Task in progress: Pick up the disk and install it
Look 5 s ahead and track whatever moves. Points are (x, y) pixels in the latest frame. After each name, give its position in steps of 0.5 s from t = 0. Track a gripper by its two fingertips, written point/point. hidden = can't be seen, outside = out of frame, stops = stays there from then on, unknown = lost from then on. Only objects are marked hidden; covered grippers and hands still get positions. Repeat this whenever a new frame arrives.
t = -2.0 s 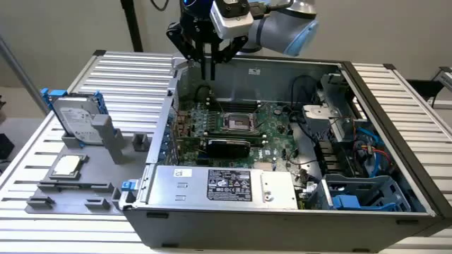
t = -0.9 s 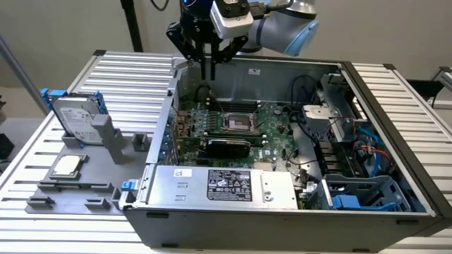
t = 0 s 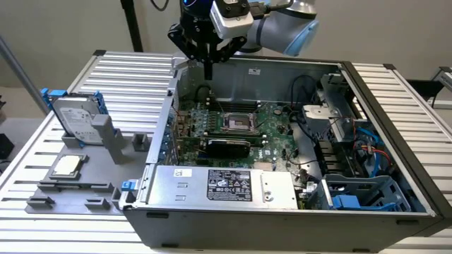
gripper: (210, 77)/(210, 77) (200, 76)/(200, 76) (188, 76)/(188, 76) (176, 75)/(176, 75) (164, 74)/(164, 74) (152, 73)/(152, 73) (140, 71)/(140, 71) (128, 70)/(128, 70) (116, 69)/(116, 69) (105, 68)/(104, 68) (93, 68)/(92, 68)

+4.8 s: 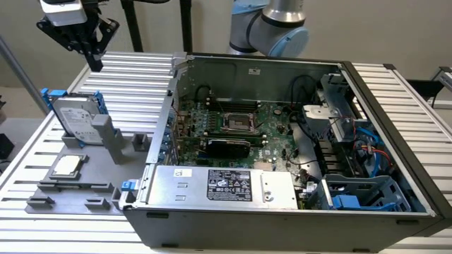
gripper: (97, 68)/(97, 68) (85, 68)/(85, 68) (73, 69)/(73, 69) (60, 69)/(60, 69) (52, 69)/(52, 69) stops

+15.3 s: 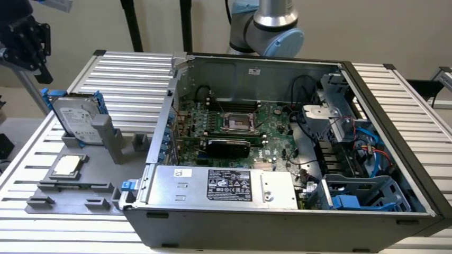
gripper: (47, 81)/(46, 81) (48, 82)/(48, 82) (49, 81)/(47, 83) (51, 78)/(45, 86) (54, 75)/(42, 88) (57, 75)/(43, 92) (60, 78)/(46, 95) (63, 81)/(49, 97) (65, 84)/(51, 101) (66, 88)/(53, 104) (67, 92)/(55, 109)

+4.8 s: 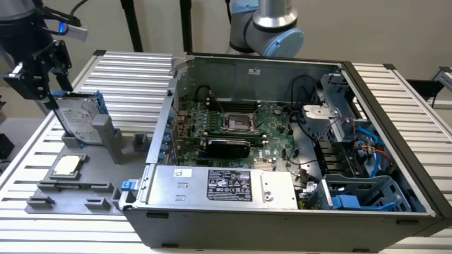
gripper: (67, 90)/(54, 107) (68, 95)/(55, 112) (70, 98)/(57, 115) (70, 100)/(58, 117) (70, 101)/(59, 116) (70, 101)/(60, 115) (70, 103)/(62, 114) (69, 105)/(63, 113) stops

